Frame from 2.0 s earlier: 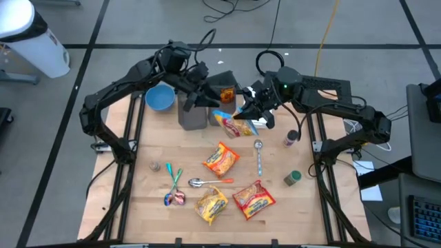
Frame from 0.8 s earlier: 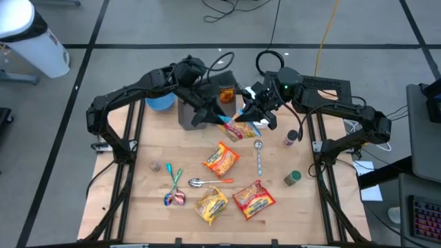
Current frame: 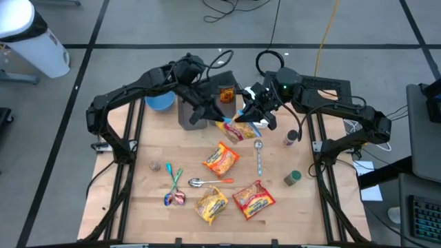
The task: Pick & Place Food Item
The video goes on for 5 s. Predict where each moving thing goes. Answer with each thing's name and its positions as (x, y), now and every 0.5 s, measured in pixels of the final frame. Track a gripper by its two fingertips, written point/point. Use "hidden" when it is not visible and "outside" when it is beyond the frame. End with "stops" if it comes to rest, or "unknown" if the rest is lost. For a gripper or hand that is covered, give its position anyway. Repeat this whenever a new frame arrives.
blue-edged ramen packet: (238, 127) (238, 127) (238, 127) (237, 125) (227, 122) (216, 108) (205, 95) (198, 90) (193, 90) (193, 100) (193, 101)
robot's left gripper: (224, 119)/(223, 121) (224, 119)/(223, 122) (223, 121)/(223, 121) (224, 120)/(224, 120) (224, 113)/(224, 113) (220, 103)/(220, 103) (199, 83)/(199, 83) (192, 82)/(192, 82) (187, 83)/(187, 83) (189, 95)/(189, 95) (188, 95)/(188, 95)
robot's right gripper: (235, 120)/(235, 120) (235, 120)/(235, 120) (235, 120)/(235, 120) (235, 119)/(234, 118) (237, 121)/(232, 116) (237, 109)/(233, 102) (242, 92)/(241, 85) stops

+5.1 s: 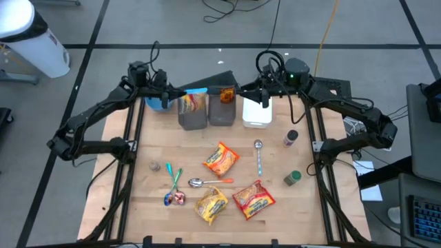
robot's left gripper: (186, 94)/(186, 94) (184, 92)/(184, 92) (188, 94)/(188, 94) (187, 92)/(187, 92) (189, 93)/(189, 94) (189, 93)/(189, 93) (185, 89)/(185, 89) (184, 87)/(185, 87) (183, 83)/(186, 85) (180, 66)/(182, 68) (185, 54)/(183, 55)
robot's right gripper: (240, 94)/(240, 89) (240, 94)/(240, 88) (240, 94)/(240, 88) (235, 102)/(236, 96) (235, 100)/(235, 95) (235, 99)/(236, 94) (235, 98)/(236, 93) (235, 97)/(236, 92) (236, 96)/(237, 91) (236, 96)/(237, 90) (235, 93)/(236, 87)

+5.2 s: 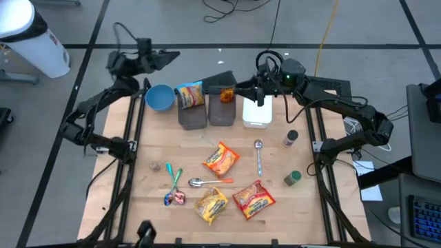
robot's left gripper: (180, 54)/(176, 56) (156, 59)/(153, 65) (150, 88)/(151, 93) (163, 106)/(163, 113) (184, 112)/(184, 119) (196, 125)/(195, 132) (198, 130)/(196, 137) stops
robot's right gripper: (235, 91)/(236, 86) (238, 84)/(237, 78) (249, 86)/(250, 77) (243, 115)/(246, 105) (244, 135)/(251, 128) (244, 149)/(253, 146) (241, 153)/(249, 153) (254, 154)/(262, 153) (256, 156)/(263, 155) (256, 153)/(263, 153) (253, 153)/(260, 153)

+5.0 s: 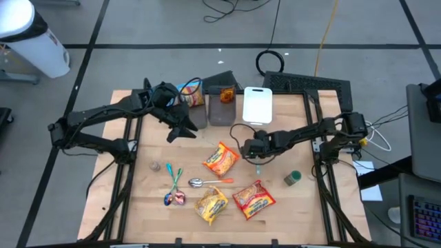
spoon with pale blue handle: (258, 156) (255, 158) (257, 158) (252, 154) (244, 145) (242, 129) (239, 113) (238, 108) stops
robot's left gripper: (198, 131)/(196, 137) (198, 131)/(196, 137) (198, 131)/(196, 137) (198, 131)/(196, 137) (198, 131)/(196, 137) (207, 113)/(203, 116) (225, 102)/(224, 101) (231, 100)/(231, 101) stops
robot's right gripper: (253, 153)/(260, 153) (253, 154)/(258, 154) (256, 155)/(258, 154) (254, 155)/(254, 155) (240, 137)/(240, 137) (232, 109)/(232, 109) (236, 109)/(236, 109) (237, 106)/(237, 106) stops

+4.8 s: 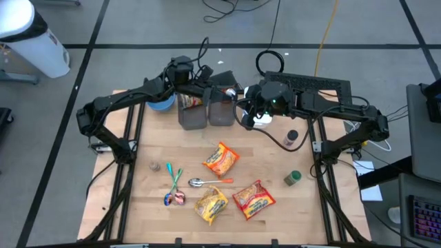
spoon with pale blue handle: (237, 105) (235, 109) (232, 113) (226, 113) (223, 114) (223, 115) (223, 115) (224, 116) (225, 114) (227, 111) (240, 98)
robot's left gripper: (231, 98)/(231, 98) (231, 100)/(231, 100) (228, 108)/(228, 108) (221, 111)/(221, 111) (219, 115)/(219, 115) (219, 115)/(219, 115) (219, 114)/(219, 114) (219, 114)/(219, 115) (220, 112)/(220, 114) (219, 111)/(218, 116) (216, 96)/(213, 102)
robot's right gripper: (236, 103)/(236, 103) (233, 107)/(235, 105) (235, 109)/(239, 100) (237, 112)/(236, 102) (226, 114)/(223, 104) (222, 116)/(220, 108) (220, 117)/(218, 110) (219, 114)/(219, 112) (219, 111)/(219, 111) (220, 108)/(220, 108) (237, 97)/(237, 97)

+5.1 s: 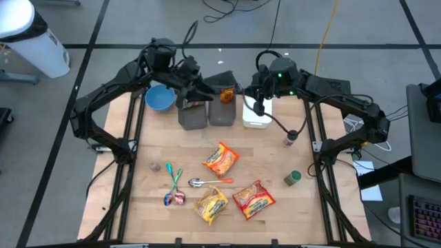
spoon with pale blue handle: (243, 95) hidden hidden hidden hidden hidden hidden hidden hidden hidden (254, 115)
robot's right gripper: (240, 94)/(240, 94) (244, 101)/(244, 101) (250, 116)/(250, 116) (251, 123)/(251, 123) (251, 118)/(251, 118) (248, 110)/(248, 110) (248, 112)/(248, 112) (247, 116)/(247, 116) (246, 115)/(246, 115) (246, 113)/(245, 108) (246, 94)/(248, 89)

